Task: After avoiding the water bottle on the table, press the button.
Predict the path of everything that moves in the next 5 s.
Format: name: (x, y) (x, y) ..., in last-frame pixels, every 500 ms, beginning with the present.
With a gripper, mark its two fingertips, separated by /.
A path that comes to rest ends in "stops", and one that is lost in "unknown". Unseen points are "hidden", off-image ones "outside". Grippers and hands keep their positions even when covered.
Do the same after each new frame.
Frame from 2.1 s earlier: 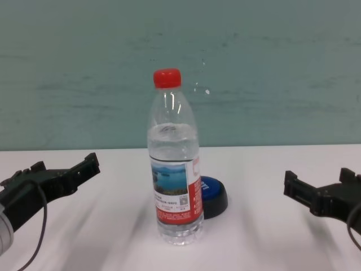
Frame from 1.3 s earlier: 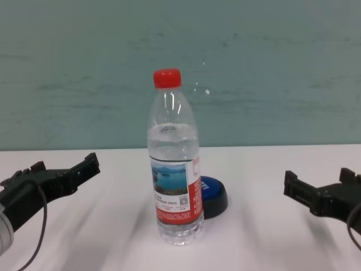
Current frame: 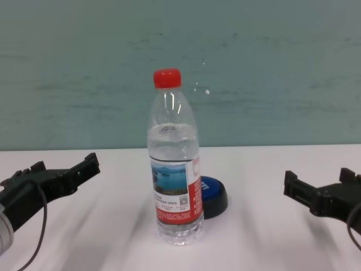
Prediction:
robot's left gripper: (27, 154)/(79, 159) (27, 160)/(78, 166) (21, 165)/(73, 172) (9, 163)/(62, 173) (4, 161)/(57, 173) (8, 159)/(61, 173) (16, 155)/(70, 170) (23, 153)/(76, 168) (29, 153)/(82, 168) (36, 152)/(89, 167) (45, 152)/(99, 167)

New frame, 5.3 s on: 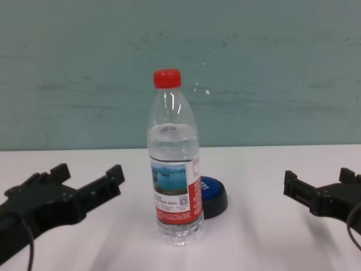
robot's left gripper: (52, 153)/(105, 169) (60, 158)/(113, 174) (65, 160)/(117, 177) (71, 160)/(123, 178) (75, 160)/(127, 177) (78, 160)/(130, 178) (81, 160)/(132, 178) (81, 160)/(132, 177) (79, 159)/(130, 176) (70, 159)/(122, 175) (57, 160)/(108, 175)

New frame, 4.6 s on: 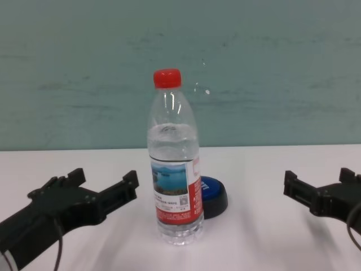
robot's left gripper: (68, 159)/(119, 175) (55, 160)/(106, 175) (46, 160)/(97, 174) (43, 155)/(93, 168) (45, 150)/(94, 162) (53, 144)/(101, 157) (62, 137)/(108, 151) (66, 131)/(112, 145) (71, 125)/(115, 139) (77, 120)/(120, 136) (82, 117)/(125, 133)

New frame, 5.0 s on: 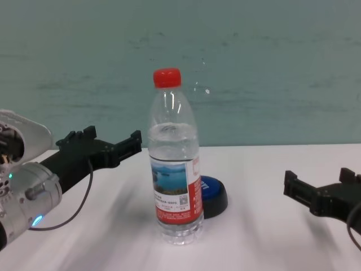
robot's left gripper: (82, 117)/(125, 133) (85, 115)/(128, 130) (90, 114)/(133, 130) (92, 114)/(135, 130) (86, 114)/(129, 130) (69, 117)/(113, 131) (48, 121)/(93, 133) (32, 125)/(79, 137) (22, 131)/(70, 144) (19, 138)/(69, 151) (22, 140)/(72, 154)

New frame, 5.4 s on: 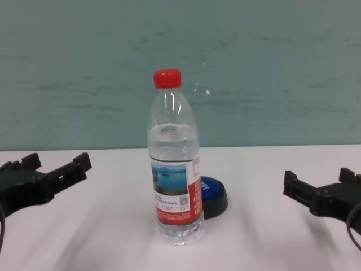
robot's left gripper: (23, 142)/(74, 156) (26, 149)/(76, 163) (29, 155)/(79, 171) stops
robot's right gripper: (283, 168)/(334, 168) (283, 168)/(334, 168) (283, 168)/(334, 168) (278, 169)/(329, 168) (273, 166)/(322, 162) (269, 157)/(316, 151) (260, 149)/(303, 141) (247, 141)/(288, 132) (230, 131)/(269, 121) (213, 131)/(251, 121) (201, 138)/(237, 128)

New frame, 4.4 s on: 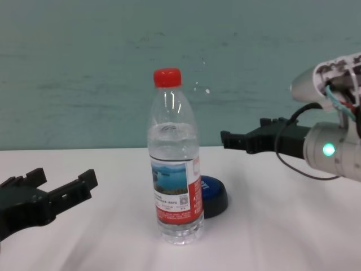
robot's right gripper: (217, 130)/(254, 120) (203, 137)/(239, 127) (198, 144)/(233, 134) (195, 151)/(230, 142) (195, 160)/(230, 151) (195, 166)/(230, 157) (197, 158)/(233, 150) (203, 143)/(240, 134) (210, 137)/(249, 127) (222, 136)/(264, 125) (231, 139)/(275, 129)

